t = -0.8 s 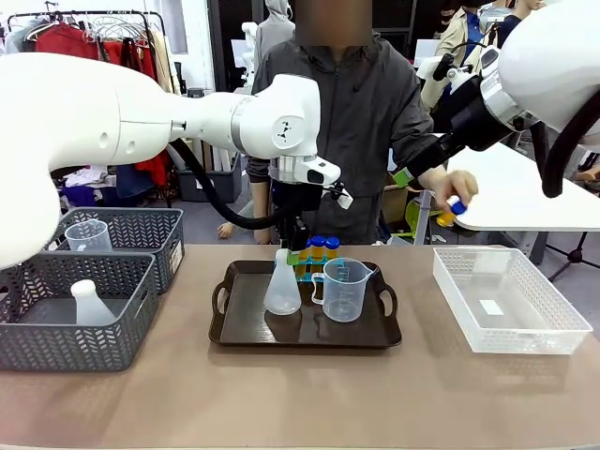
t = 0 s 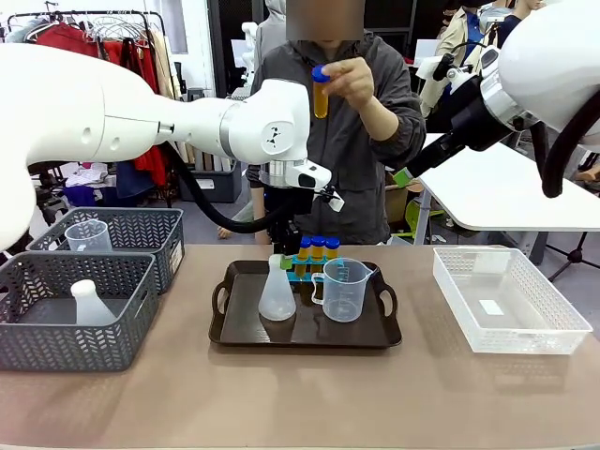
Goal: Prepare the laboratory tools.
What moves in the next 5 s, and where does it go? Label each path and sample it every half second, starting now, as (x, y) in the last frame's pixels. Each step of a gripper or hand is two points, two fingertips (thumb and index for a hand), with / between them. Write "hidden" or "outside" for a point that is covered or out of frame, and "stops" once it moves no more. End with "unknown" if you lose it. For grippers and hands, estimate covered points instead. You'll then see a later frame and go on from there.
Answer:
blue-capped test tube of yellow liquid: (321, 92) (325, 49) (327, 11) (331, 9) (326, 27) (314, 96) (300, 176) (287, 256) stops
hand on the left: (269, 245)/(263, 253) (268, 245)/(262, 253) (269, 244)/(263, 252) (271, 244)/(265, 252) (271, 244)/(265, 252) (272, 242)/(266, 251) (273, 240)/(268, 249) (274, 238)/(269, 247) (281, 237)/(277, 246) (284, 239)/(279, 248) (282, 235)/(278, 242)
hand on the right: (324, 88)/(322, 70) (332, 39)/(327, 23) (341, 4)/(336, 0) (345, 3)/(340, 0) (331, 16)/(323, 9) (317, 82)/(309, 77) (304, 162)/(298, 160) (292, 241)/(286, 243) (333, 223)/(330, 225) (370, 234)/(376, 243) (378, 227)/(382, 236)
robot's left gripper: (289, 268)/(282, 259) (292, 267)/(279, 249) (294, 260)/(279, 242) (295, 262)/(280, 243) (295, 261)/(280, 243) (296, 254)/(281, 236) (284, 234)/(270, 215) (260, 214)/(252, 195) (238, 195)/(233, 176) (229, 186)/(225, 169) (230, 183)/(227, 165)

